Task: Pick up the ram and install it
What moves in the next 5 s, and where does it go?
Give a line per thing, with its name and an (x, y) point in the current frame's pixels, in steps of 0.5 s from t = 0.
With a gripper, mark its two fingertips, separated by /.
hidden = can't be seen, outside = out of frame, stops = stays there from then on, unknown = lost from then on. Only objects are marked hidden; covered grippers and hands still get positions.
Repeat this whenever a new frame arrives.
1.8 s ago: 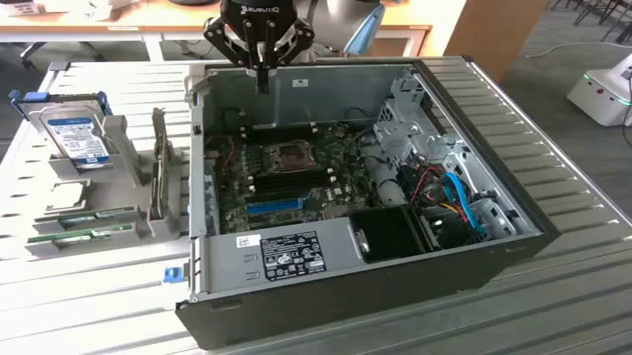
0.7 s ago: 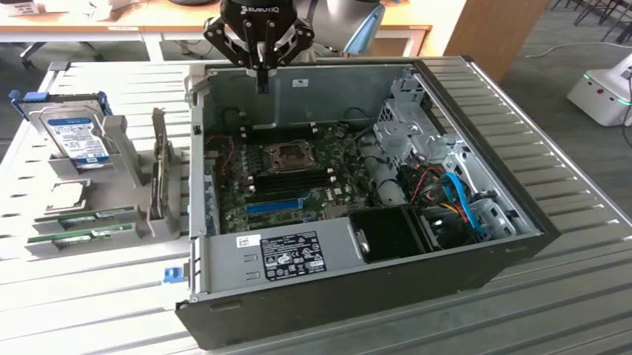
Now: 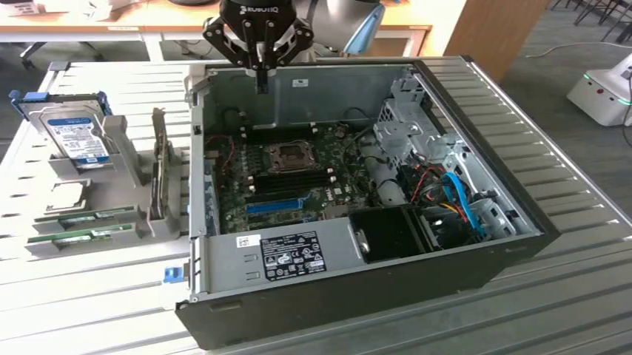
black Robotiq gripper: (260, 93)/(266, 93) (255, 93)/(261, 93) (250, 93)/(256, 93) (244, 93)/(251, 93) (239, 94)/(246, 94) (235, 94)/(241, 94) (230, 94)/(237, 94) (226, 94)/(233, 94) (221, 95)/(228, 95) (215, 95)/(222, 95) (210, 95)/(217, 95)

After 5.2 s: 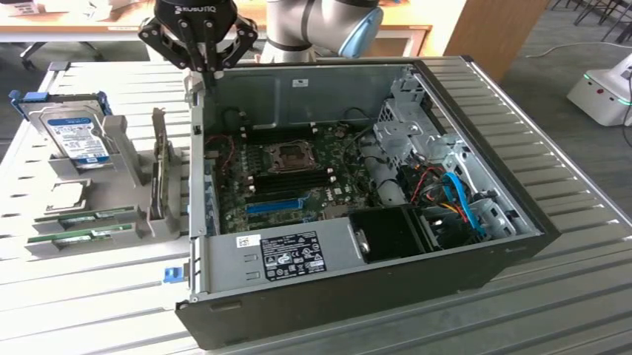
black Robotiq gripper: (207, 96)/(214, 96) (201, 96)/(208, 96) (194, 96)/(202, 96) (188, 97)/(196, 97) (180, 97)/(187, 97) (172, 98)/(179, 98) (164, 98)/(171, 98) (155, 98)/(162, 98) (145, 99)/(153, 99) (137, 99)/(145, 99) (128, 100)/(136, 100)

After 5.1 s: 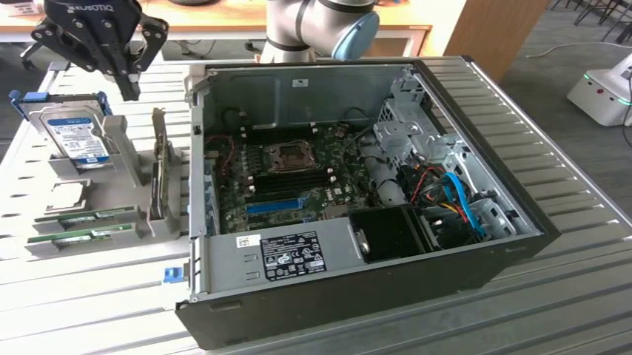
black Robotiq gripper: (126, 100)/(134, 100) (118, 100)/(126, 100) (109, 101)/(117, 101) (100, 102)/(108, 102) (90, 102)/(98, 102) (82, 103)/(90, 102) (73, 103)/(81, 102) (64, 103)/(71, 103) (55, 104)/(63, 103) (47, 104)/(56, 103) (43, 105)/(52, 104)

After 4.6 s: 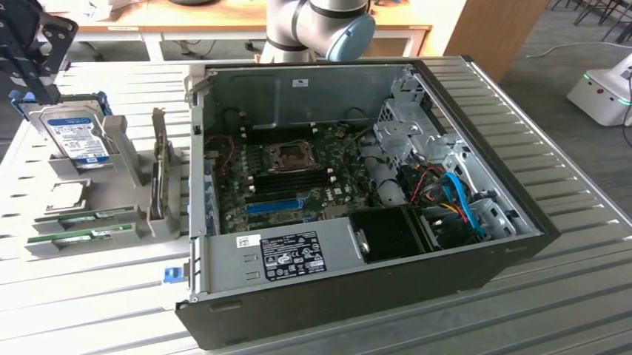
black Robotiq gripper: (45, 105)/(54, 104) (43, 105)/(52, 104) (40, 106)/(49, 105) (38, 106)/(47, 105) (36, 107)/(45, 106) (35, 109)/(44, 108) (34, 110)/(43, 109) (33, 111)/(41, 110) (31, 112)/(40, 111) stops

